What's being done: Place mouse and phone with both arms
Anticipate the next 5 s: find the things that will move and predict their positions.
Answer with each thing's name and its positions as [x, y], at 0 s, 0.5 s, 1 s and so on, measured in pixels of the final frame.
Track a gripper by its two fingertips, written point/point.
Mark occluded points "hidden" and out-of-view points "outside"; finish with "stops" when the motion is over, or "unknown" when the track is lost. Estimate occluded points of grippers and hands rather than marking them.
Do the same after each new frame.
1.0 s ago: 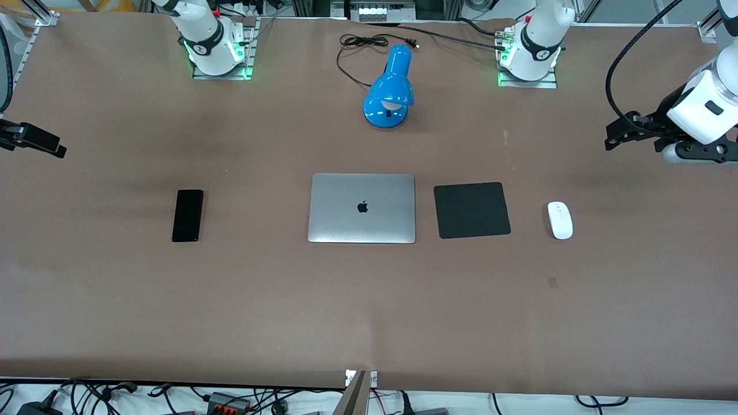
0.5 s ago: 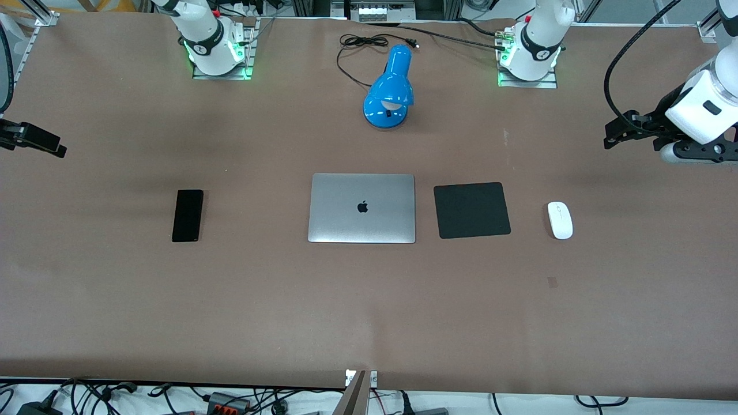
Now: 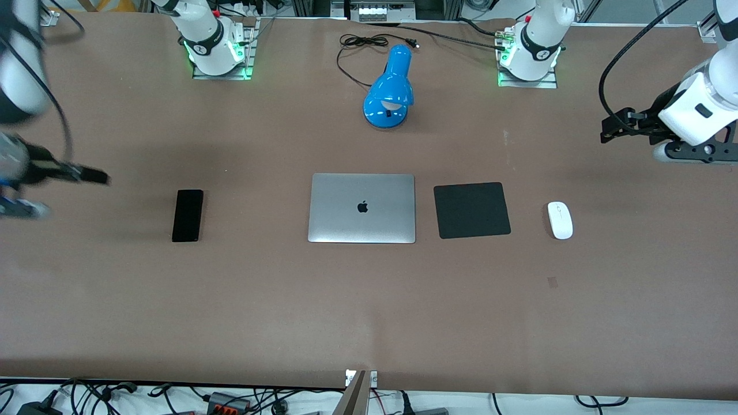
black phone: [188, 216] [188, 216] [188, 216] [188, 216] [188, 216] [188, 220] [225, 219] [260, 218] [268, 219] stops
white mouse: [559, 220] [559, 220] [559, 220] [559, 220] [559, 220] [562, 223] [572, 219] [511, 201] [479, 204] [473, 207] [473, 207]
robot's left gripper: [603, 140]/[648, 141] [597, 168]/[637, 168] [575, 205]/[611, 206] [549, 220]/[580, 222] [548, 224]/[578, 225] [550, 227]/[570, 228] [561, 226]/[582, 227] [506, 205]/[529, 205] [463, 212]/[483, 210] [463, 214]/[482, 213] [467, 222]/[497, 220]
robot's right gripper: [66, 174]/[105, 179] [146, 214]/[178, 216] [163, 212]/[193, 214] [174, 211]/[203, 212] [172, 210]/[201, 211] [176, 213]/[200, 213] [210, 216]/[235, 215] [252, 214]/[276, 212] [256, 217]/[281, 215] [194, 227]/[227, 230] [83, 191]/[120, 199]

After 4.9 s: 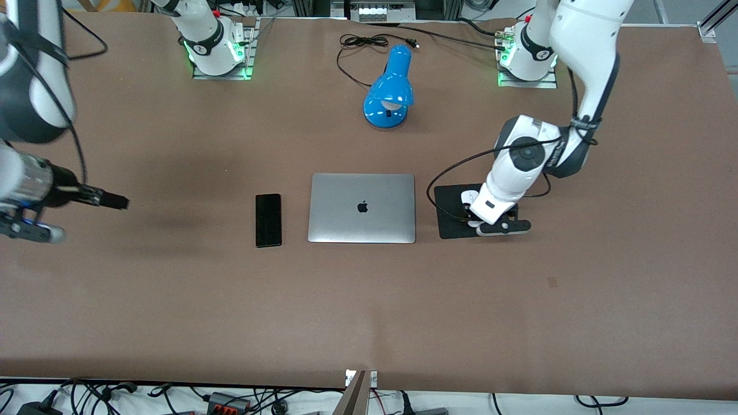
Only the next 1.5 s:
robot's left gripper: [464, 222]/[494, 219] [504, 192]/[542, 188] [575, 159]/[621, 164] [609, 152]/[653, 155]
robot's right gripper: [91, 196]/[128, 205] [55, 152]/[95, 160] [36, 152]/[79, 157] [25, 154]/[70, 158]

